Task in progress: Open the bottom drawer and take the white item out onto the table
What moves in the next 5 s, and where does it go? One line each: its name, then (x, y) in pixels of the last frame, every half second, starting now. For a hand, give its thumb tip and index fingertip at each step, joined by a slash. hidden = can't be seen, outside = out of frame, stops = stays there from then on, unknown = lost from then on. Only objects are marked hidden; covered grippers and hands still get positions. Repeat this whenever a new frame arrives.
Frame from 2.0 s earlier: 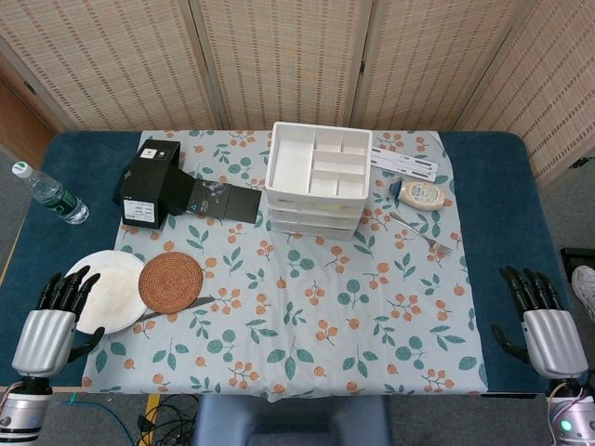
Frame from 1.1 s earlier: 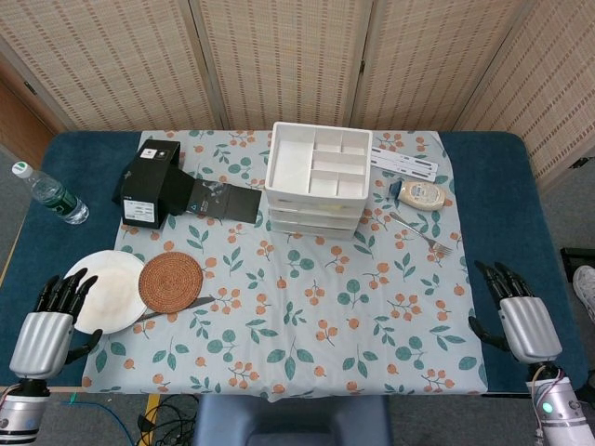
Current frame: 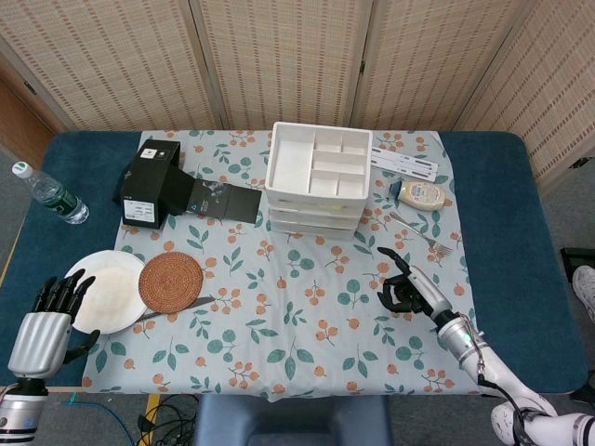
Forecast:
left robot hand: (99, 331)/(95, 277) (97, 331)/(93, 277) (95, 332)/(90, 277) (92, 332)/(87, 278) (90, 332)/(85, 278) stops
right robot hand: (379, 294)/(378, 249) (358, 285)/(358, 243) (343, 272)/(344, 236) (330, 270)/(332, 237) (317, 263)/(319, 230) (306, 257)/(309, 225) (305, 254)/(307, 223) (303, 252)/(305, 221) (301, 252)/(301, 222) (301, 256)/(298, 227) (305, 266)/(300, 237)

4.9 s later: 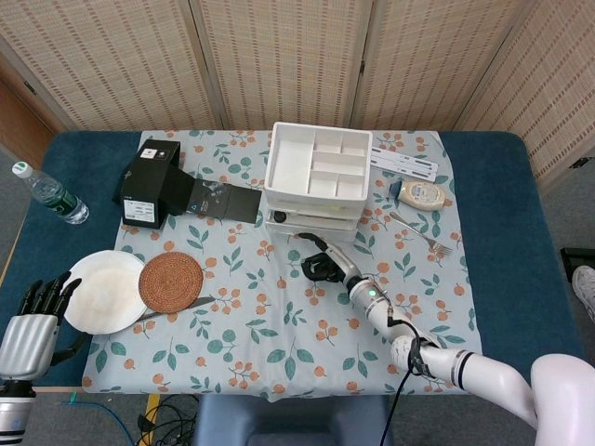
clear plastic drawer: (313, 212) (313, 212) (313, 212) (313, 212) (312, 222) (311, 237) (313, 245) stops
small white round cap: hidden hidden hidden hidden (292, 223) (292, 239) (293, 248) stops
small black round cap: (280, 216) (280, 216) (280, 216) (280, 216) (278, 227) (278, 245) (279, 256) stops
right robot hand: (303, 264)/(298, 235) (314, 277)/(307, 245) (333, 264)/(325, 227) (338, 254)/(333, 220) (336, 261)/(328, 239) (339, 275)/(329, 257) (343, 285)/(331, 267) (346, 285)/(335, 247) (338, 283)/(320, 239) (330, 272)/(305, 238) (319, 261)/(296, 237)

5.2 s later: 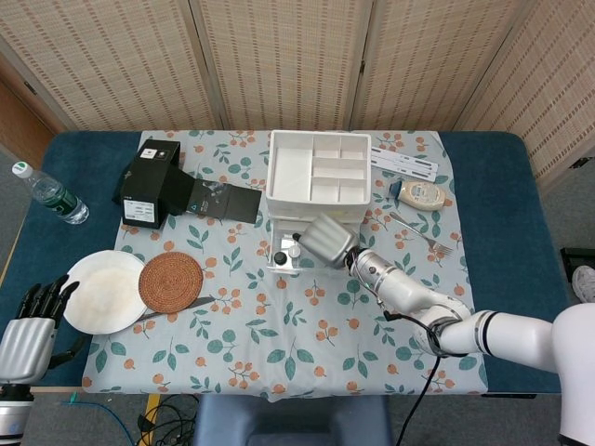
right robot hand: (314, 257)/(295, 237) (305, 256)/(287, 240) (301, 256)/(283, 240) (299, 256)/(281, 241) (298, 256)/(282, 244) (297, 256)/(283, 245) (298, 255)/(284, 243) (299, 250)/(285, 239) (311, 256)/(297, 243) (331, 294)/(316, 285) (333, 312)/(317, 303)

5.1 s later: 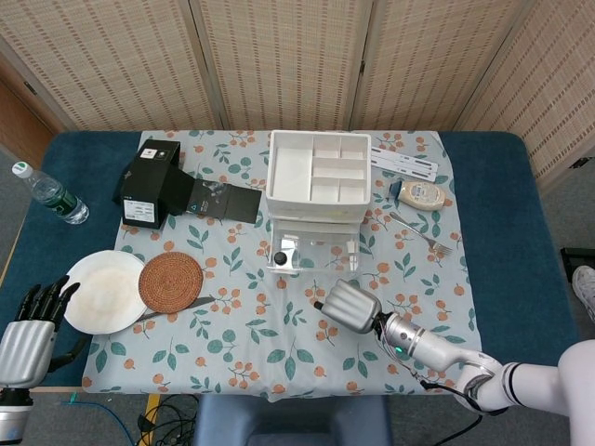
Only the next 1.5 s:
left robot hand: (84, 338)/(79, 283) (83, 339)/(78, 284) (83, 337)/(78, 281) (95, 331)/(91, 277)
right robot hand: (333, 314)/(317, 306) (335, 318)/(310, 304) (362, 285)/(336, 278) (461, 298)/(448, 261)

